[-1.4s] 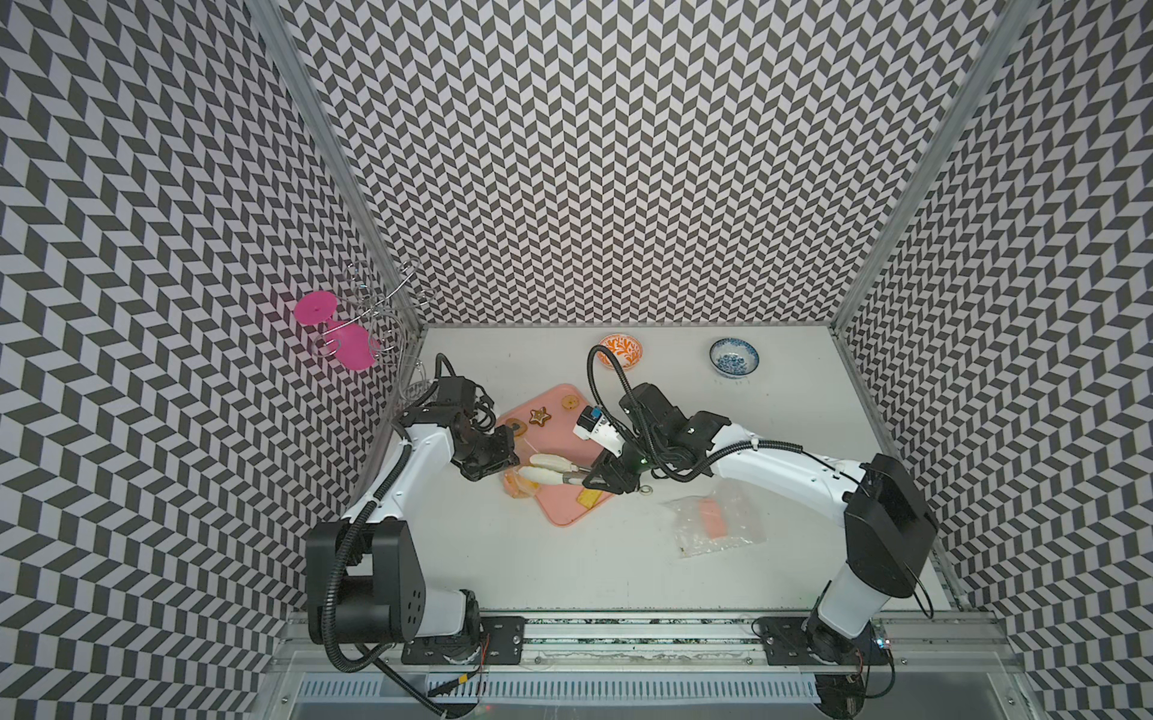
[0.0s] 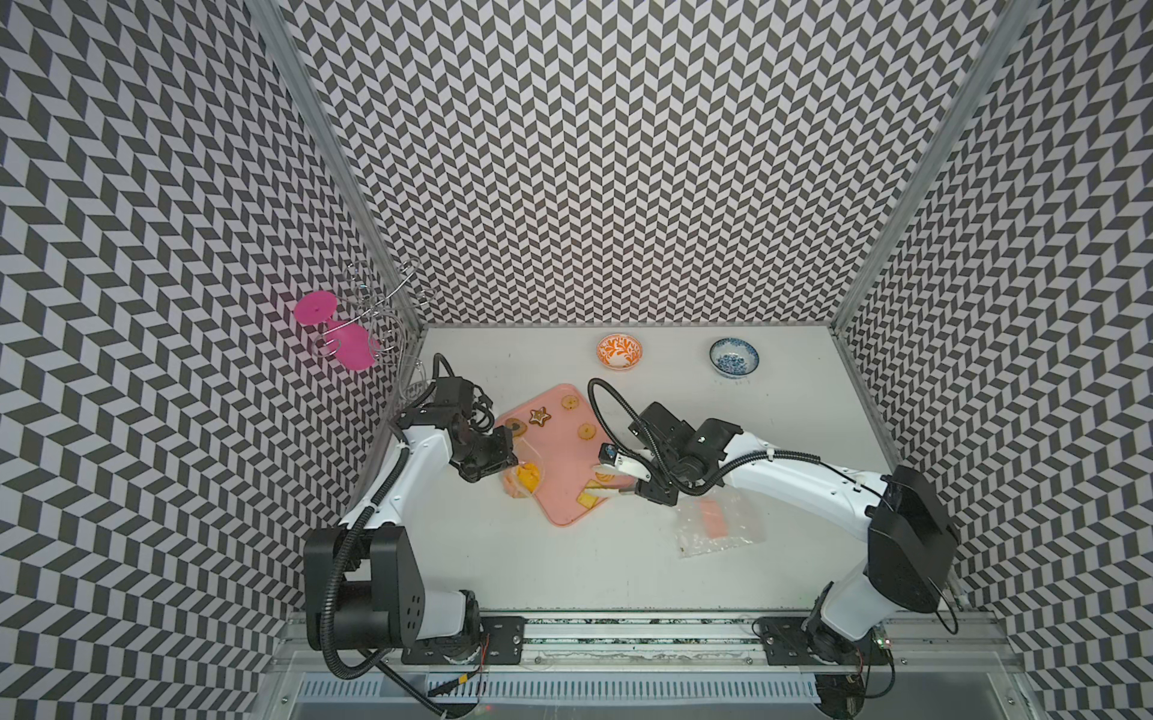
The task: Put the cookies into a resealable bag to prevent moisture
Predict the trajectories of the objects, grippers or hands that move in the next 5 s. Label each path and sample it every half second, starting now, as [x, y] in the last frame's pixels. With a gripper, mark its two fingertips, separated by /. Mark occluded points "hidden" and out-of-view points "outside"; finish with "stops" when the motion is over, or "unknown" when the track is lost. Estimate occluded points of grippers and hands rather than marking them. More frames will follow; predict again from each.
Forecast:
metal tongs with white tips: [641, 482] [639, 477] [637, 472] [634, 466] [633, 464] [633, 462] [632, 461] [626, 454] [599, 462] [584, 472] [619, 468]
small orange cookie: [596, 455] [596, 455] [596, 455] [596, 455] [596, 453] [595, 451] [593, 449] [583, 439] [548, 446] [527, 462] [525, 473]
right gripper: [634, 491]/[640, 479] [633, 485]/[638, 473] [632, 479]/[637, 468] [631, 473]/[636, 463] [629, 470]/[635, 460] [628, 466]/[633, 458] [627, 464]/[632, 457] [624, 460]/[629, 452] [600, 468]/[605, 460] [583, 477]/[590, 469] [620, 476]/[627, 464]

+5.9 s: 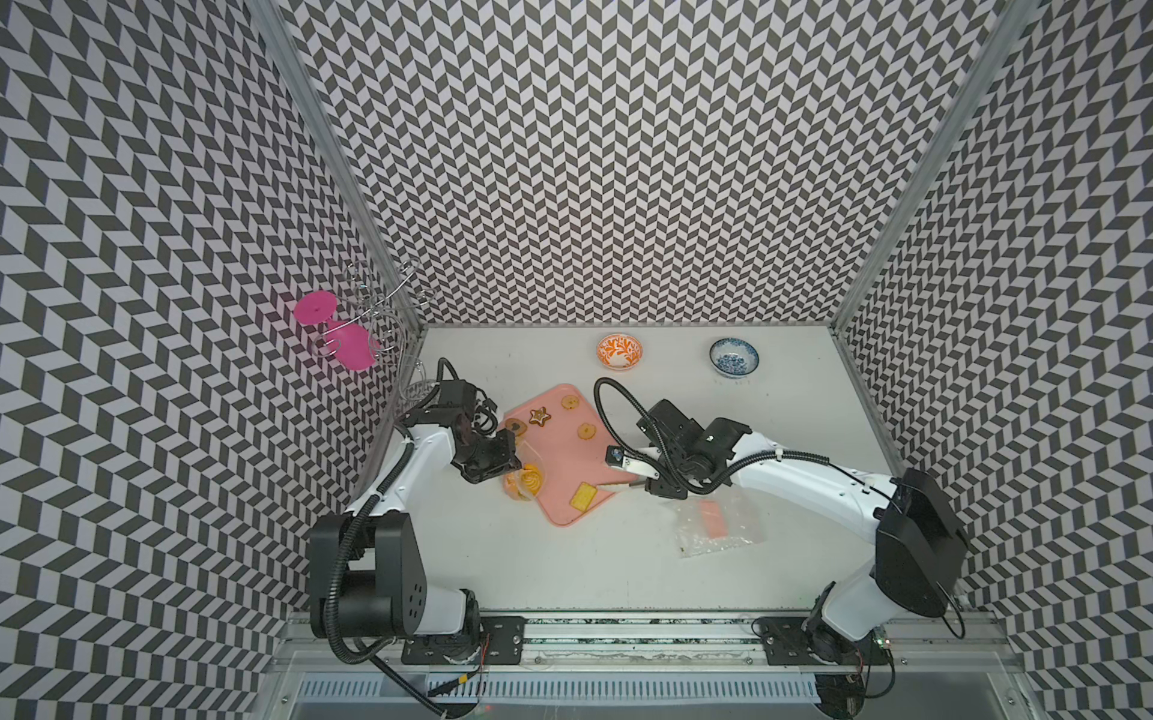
metal tongs with white tips: [647, 479] [631, 486] [625, 491] [612, 493] [612, 490] [605, 478] [589, 463] [587, 475] [604, 467] stops
rectangular yellow cookie: [584, 495] [571, 502] [569, 506] [568, 504] [569, 494] [559, 474] [536, 451] [532, 470] stops
right gripper: [643, 488]/[649, 475] [629, 495]/[632, 482] [627, 500]/[631, 488] [612, 502]/[616, 491] [614, 498]/[617, 488] [608, 486]/[613, 477] [595, 471]/[601, 462] [590, 483]/[597, 473] [605, 476]/[616, 464] [609, 474]/[623, 462] [593, 477]/[613, 465]

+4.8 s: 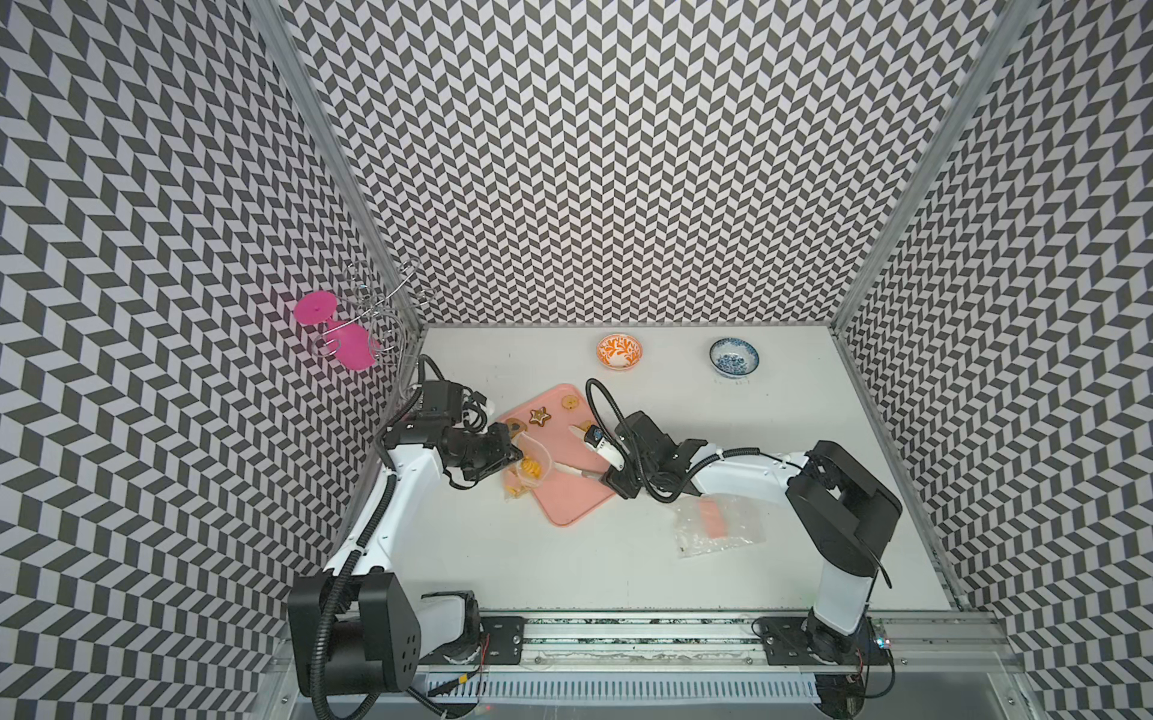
clear resealable bag with cookies: [524, 470] [524, 473] [523, 476] [522, 479] [535, 491] [547, 503] [574, 511] [604, 517] [634, 524] stops
round orange cookie: [526, 475] [524, 481] [524, 484] [524, 488] [539, 501] [554, 514] [579, 521] [608, 527] [636, 533] stops
small orange cookie: [517, 484] [521, 490] [522, 492] [522, 495] [540, 508] [557, 521] [583, 527] [612, 532] [641, 536] stops
rectangular yellow cookie: [531, 468] [528, 473] [528, 473] [528, 473] [541, 489] [554, 504] [579, 512] [606, 518] [634, 524] stops
left gripper: [524, 452]/[522, 457] [519, 448]/[517, 454] [519, 453]/[517, 458] [519, 457]/[517, 463] [512, 430]/[510, 450] [506, 403]/[502, 438] [543, 428]/[537, 457] [590, 465]/[582, 484] [638, 502]/[627, 511] [645, 493]/[641, 499] [643, 500]/[638, 506]
right gripper: [600, 479]/[616, 466] [582, 475]/[607, 463] [557, 480]/[575, 466] [531, 484]/[542, 470] [542, 483]/[550, 473] [553, 483]/[559, 476] [581, 487]/[586, 481] [614, 493]/[619, 485] [647, 499]/[652, 490] stops

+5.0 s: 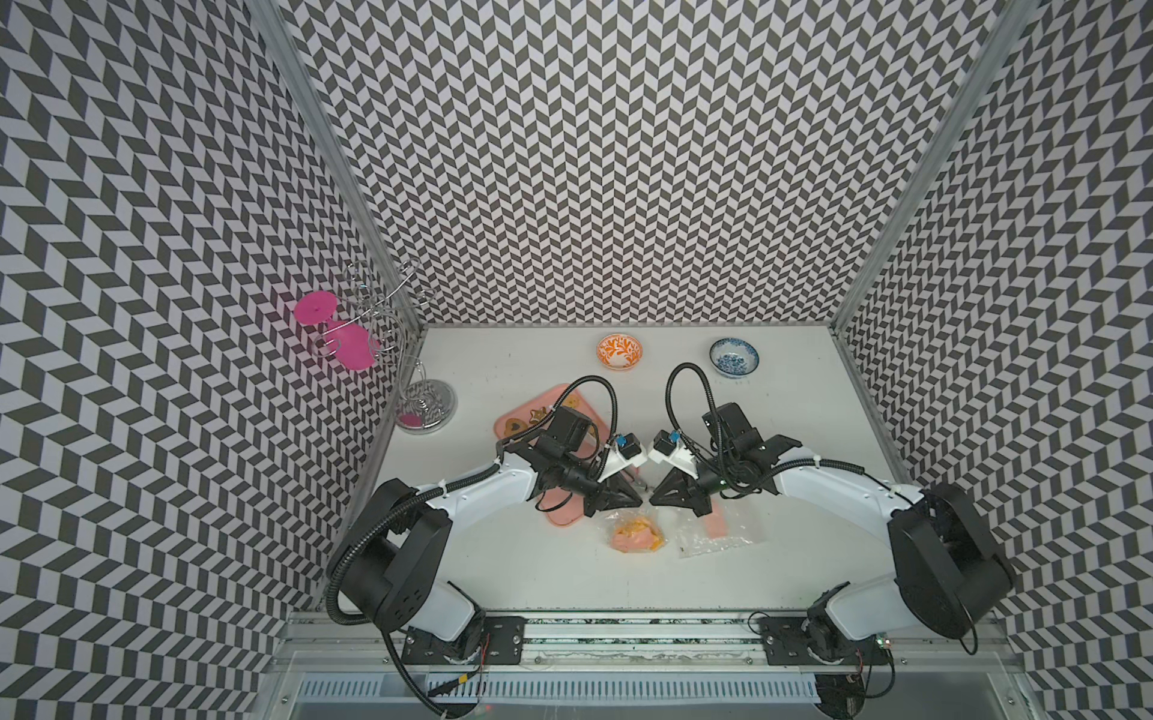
rectangular yellow cookie: [634, 529] [634, 528] [634, 524] [634, 522] [636, 520] [638, 520] [638, 519] [639, 515] [642, 511] stops
left gripper: [643, 500]/[638, 506] [642, 499]/[638, 504] [640, 497]/[637, 502] [638, 490]/[640, 502] [641, 488]/[643, 500] [647, 493]/[645, 499] [644, 492]/[642, 497] [638, 491]/[636, 496] [630, 490]/[628, 495] [621, 491]/[619, 496] [615, 492]/[614, 498]

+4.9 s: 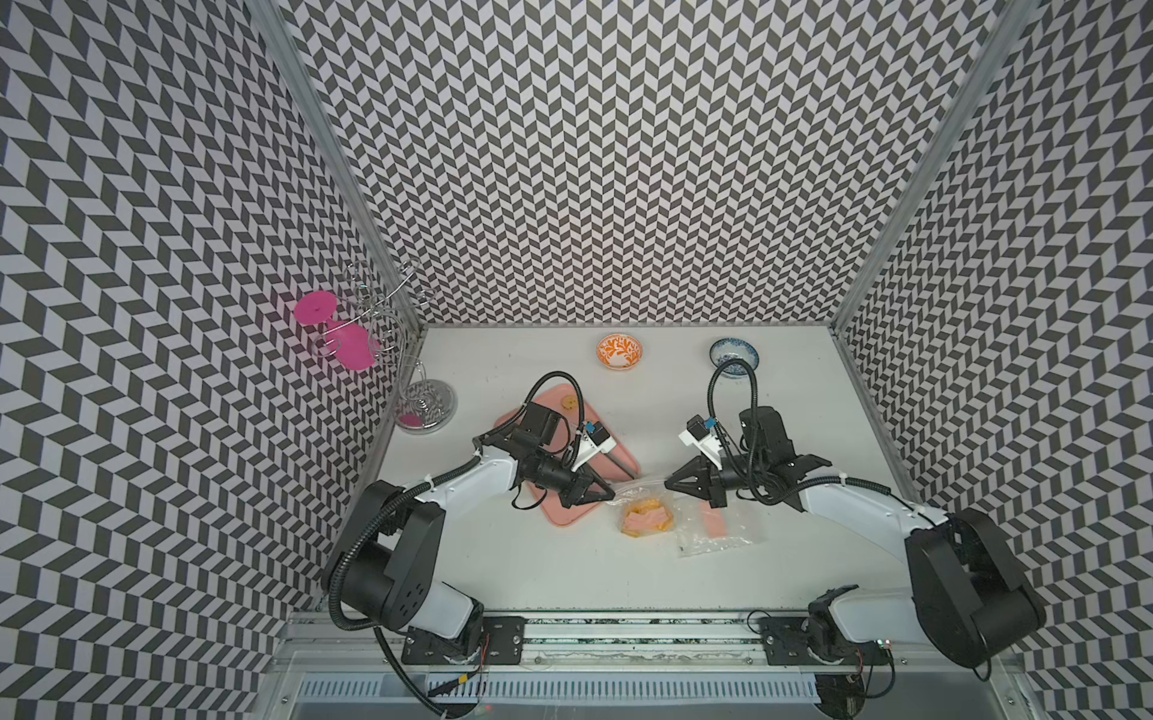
clear resealable bag with cookies: [645, 511] [645, 506] [631, 502] [628, 503] [627, 503] [627, 486] [638, 440] [650, 414] stops
clear resealable bag with pink label: [713, 522] [713, 520] [713, 518] [713, 518] [713, 518] [713, 518] [713, 518] [713, 518] [713, 518] [711, 523] [698, 501]
round orange cookie: [647, 518] [647, 515] [631, 511] [628, 510] [627, 508] [626, 495] [637, 450] [650, 422] stops
small orange cookie: [652, 522] [652, 518] [636, 515] [633, 514] [632, 512] [631, 499] [642, 456] [656, 427] stops
rectangular yellow cookie: [645, 508] [645, 504] [629, 502] [626, 501] [625, 499] [625, 486] [636, 442] [646, 417] stops
left gripper: [616, 493]/[614, 499] [612, 490]/[611, 495] [611, 488]/[609, 493] [608, 488]/[606, 493] [606, 486]/[604, 491] [609, 464]/[607, 469] [622, 414]/[620, 420] [634, 386]/[629, 393] [628, 390]/[617, 403] [628, 447]/[611, 466] [632, 461]/[614, 481]
right gripper: [665, 486]/[667, 481] [667, 491]/[676, 473] [625, 497]/[636, 482] [617, 490]/[623, 482] [629, 487]/[632, 481] [644, 470]/[646, 464] [658, 422]/[659, 417] [679, 399]/[684, 391] [730, 443]/[736, 430] [725, 492]/[734, 480] [713, 482]/[718, 475]

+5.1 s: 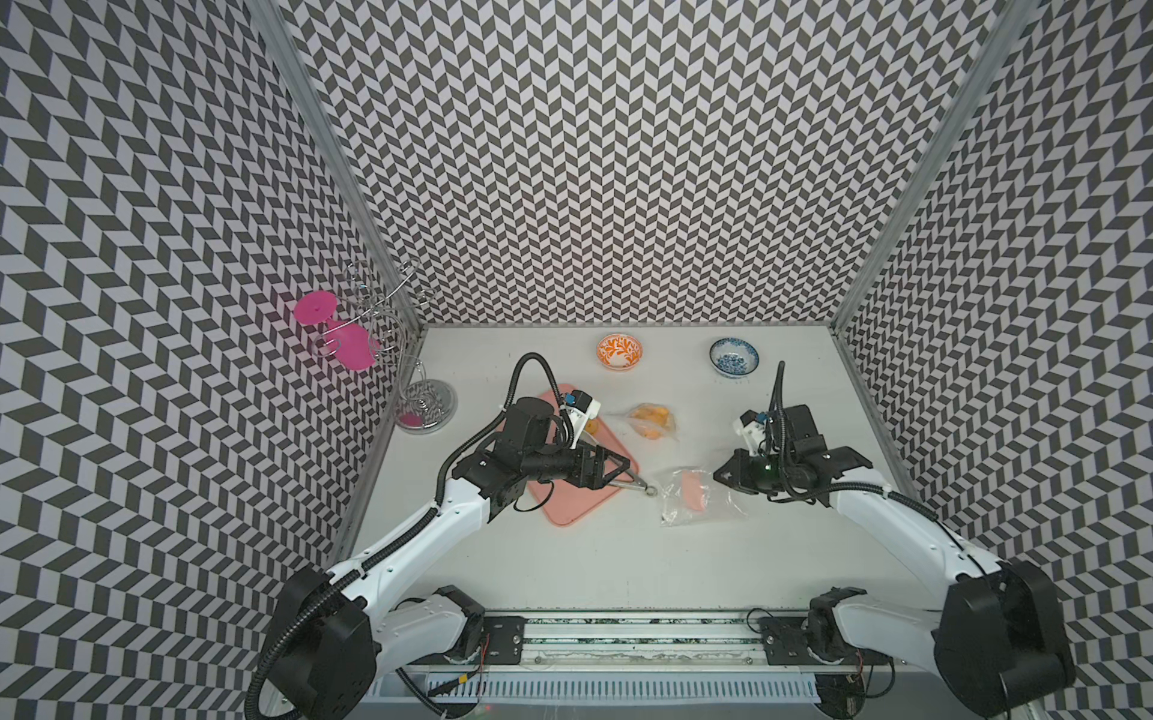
clear resealable bag with pink label: [695, 495] [670, 465] [661, 466] [656, 452] [650, 441] [652, 440] [646, 438] [630, 445] [629, 455] [625, 452] [596, 464]
left gripper: [632, 461]/[614, 481] [671, 457]/[658, 471] [688, 465]/[682, 475] [677, 463]/[675, 469] [657, 447]/[655, 452] [657, 448]/[655, 453] [643, 449]/[641, 454] [629, 457]/[627, 463] [630, 447]/[627, 454] [616, 457]/[611, 468] [589, 454]/[585, 461]
right gripper: [712, 477]/[715, 472] [685, 449]/[687, 444] [667, 447]/[669, 441] [663, 443]/[665, 438] [669, 430]/[671, 425] [659, 437]/[661, 432] [669, 442]/[669, 436] [653, 462]/[650, 454] [640, 461]/[637, 454] [641, 463]/[638, 455] [616, 459]/[612, 452]

